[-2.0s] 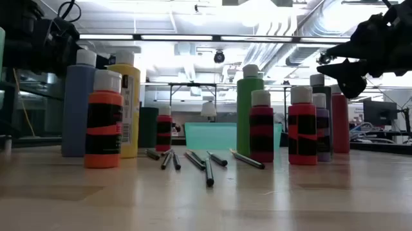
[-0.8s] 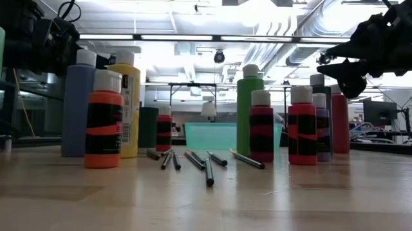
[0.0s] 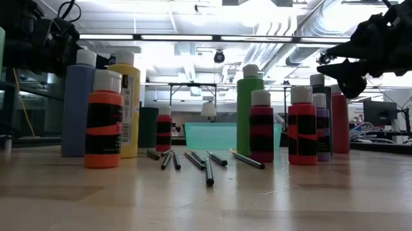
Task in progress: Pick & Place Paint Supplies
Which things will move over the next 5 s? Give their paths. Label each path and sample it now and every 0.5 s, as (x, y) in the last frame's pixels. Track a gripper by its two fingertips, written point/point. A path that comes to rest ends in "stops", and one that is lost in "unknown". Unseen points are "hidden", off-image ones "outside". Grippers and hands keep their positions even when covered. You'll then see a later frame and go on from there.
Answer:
robot's right gripper: (325, 55)/(317, 71) (325, 55)/(317, 71) (325, 55)/(317, 71) (325, 56)/(317, 71) (328, 54)/(320, 72) (333, 30)/(325, 49) (324, 43)/(324, 54) (321, 69)/(320, 74) (315, 81)/(316, 84) (307, 82)/(310, 84) (308, 82)/(309, 84)

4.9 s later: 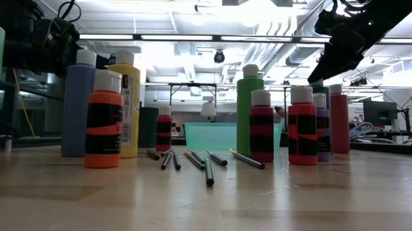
large black paint bottle: (318, 116) (299, 86) (272, 79) hidden hidden hidden hidden hidden hidden hidden hidden
robot's right gripper: (308, 82)/(309, 84) (295, 50)/(297, 52) (269, 41)/(272, 43) (253, 74)/(257, 75) (246, 88)/(251, 89) (249, 97)/(255, 97) (253, 99)/(258, 99) (254, 103)/(260, 103) (253, 103)/(262, 103) (269, 82)/(277, 83) (321, 73)/(329, 75)

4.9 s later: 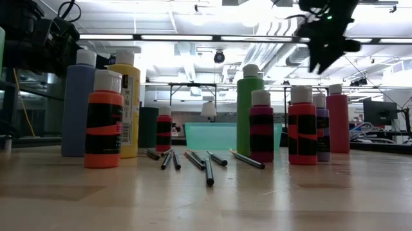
large red paint bottle: (338, 120) (338, 120) (339, 120) (339, 120) (328, 108) (318, 97) (299, 85) (271, 88) (260, 101) hidden hidden
robot's right gripper: (312, 74)/(319, 75) (328, 75)/(338, 76) (336, 91)/(349, 91) (330, 91)/(340, 91) (332, 91)/(338, 91) (327, 83)/(333, 84) (299, 49)/(304, 52) (270, 61)/(274, 64) (258, 84)/(263, 86) (260, 87)/(263, 88) (260, 90)/(262, 91)

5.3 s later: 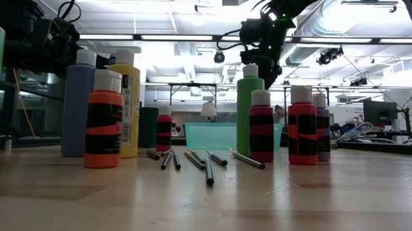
robot's right gripper: (259, 96)/(261, 96) (261, 96)/(263, 96) (261, 96)/(265, 96) (270, 88)/(274, 88) (291, 68)/(297, 72) (266, 45)/(269, 53) (256, 45)/(249, 51) (254, 66)/(246, 71) (250, 68)/(243, 74) (255, 76)/(247, 81) (254, 76)/(249, 80)

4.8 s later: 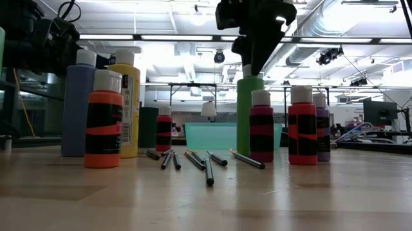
large green paint bottle: (250, 112) (245, 102) (243, 92) (247, 87) (255, 96) (259, 104) (265, 114) (267, 117) stops
robot's right gripper: (254, 76)/(248, 81) (253, 76)/(250, 79) (239, 50)/(239, 55) (249, 61)/(252, 64) (256, 71)/(259, 73) (258, 81)/(261, 82) (263, 91)/(266, 92) (265, 97)/(268, 97) (267, 97)/(271, 98) (275, 76)/(280, 78) (300, 34)/(306, 40)

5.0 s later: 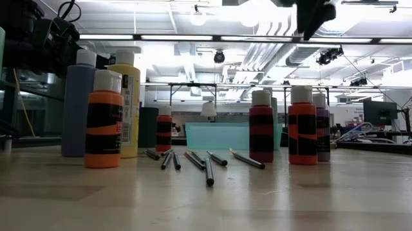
large yellow paint bottle: hidden hidden hidden hidden hidden hidden hidden hidden hidden (313, 46) (265, 45)
robot's right gripper: (300, 34)/(306, 40) outside/(338, 7) outside outside outside outside outside outside outside (330, 3)/(333, 10) (278, 14)/(280, 19)

